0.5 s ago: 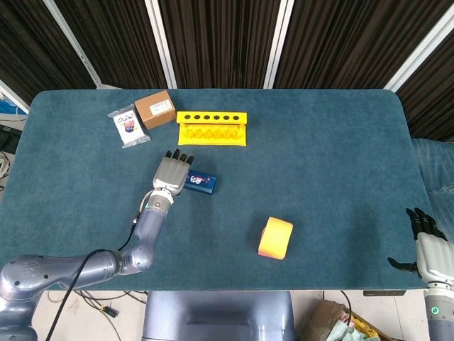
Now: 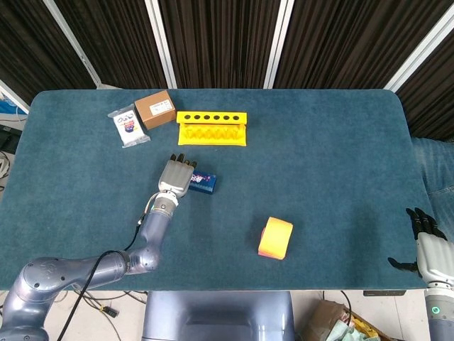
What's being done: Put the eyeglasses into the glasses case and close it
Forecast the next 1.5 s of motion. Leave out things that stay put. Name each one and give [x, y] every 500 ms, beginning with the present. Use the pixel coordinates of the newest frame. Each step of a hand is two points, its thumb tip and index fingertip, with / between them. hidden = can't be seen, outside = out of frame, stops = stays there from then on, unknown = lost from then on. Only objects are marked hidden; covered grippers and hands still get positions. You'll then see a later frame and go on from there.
left robot hand: [186, 182]/[195, 163] [183, 180]/[192, 160] [171, 185]/[179, 154] [131, 208]/[135, 166]

